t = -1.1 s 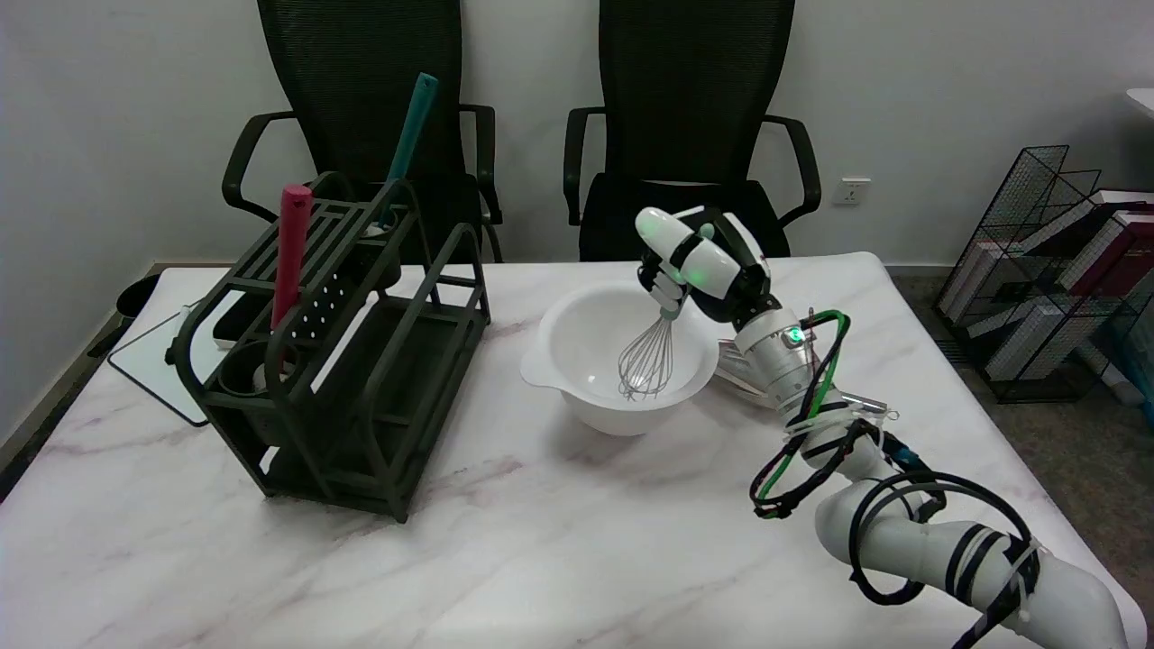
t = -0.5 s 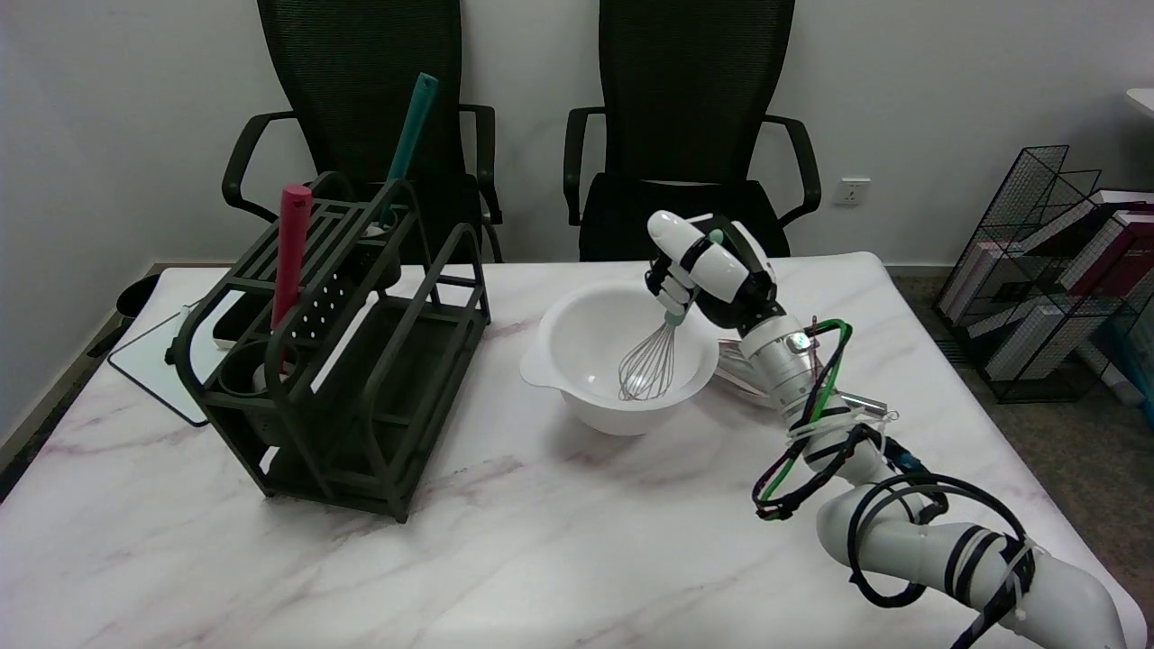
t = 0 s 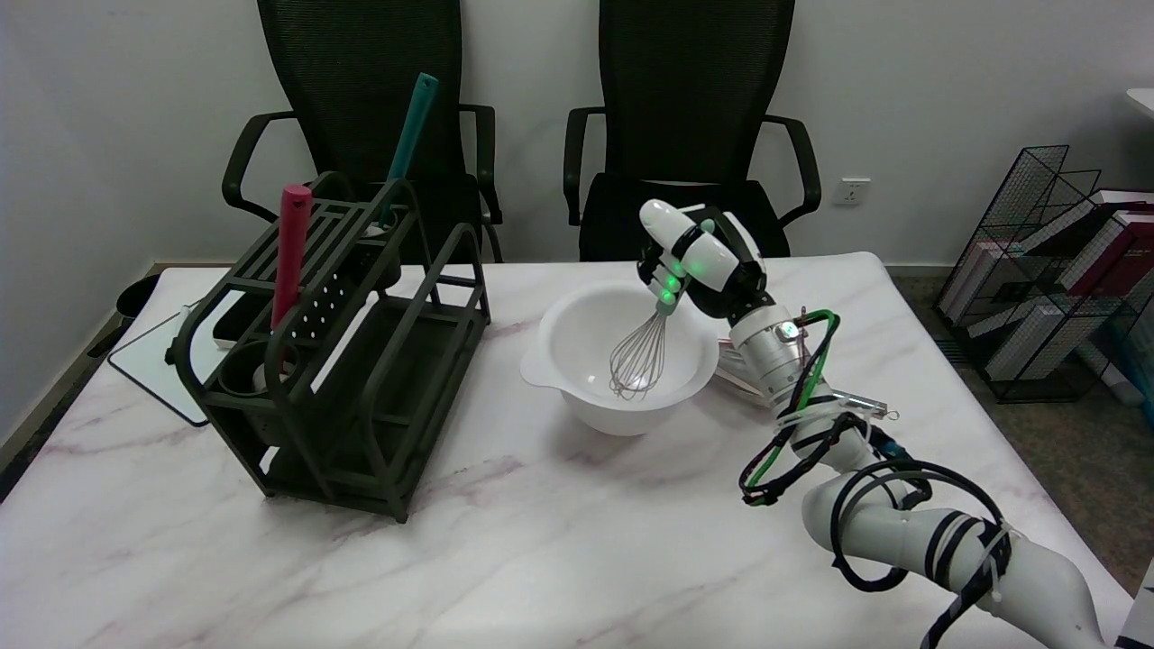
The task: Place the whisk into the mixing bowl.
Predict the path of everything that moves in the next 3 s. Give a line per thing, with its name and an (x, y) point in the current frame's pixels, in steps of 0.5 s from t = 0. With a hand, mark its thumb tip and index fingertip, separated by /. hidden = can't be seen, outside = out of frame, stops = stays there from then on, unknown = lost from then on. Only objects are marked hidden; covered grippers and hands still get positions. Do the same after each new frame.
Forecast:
wire whisk with mint green handle: (656, 324) (665, 320) (681, 324) (681, 327) (669, 339) (667, 343) (683, 359)
five-fingered robot hand: (647, 209)/(671, 236) (662, 203)/(685, 231) (686, 208)/(705, 238) (699, 207)/(711, 234) (705, 216)/(694, 224) (712, 227)/(712, 166) (768, 207)/(779, 142)

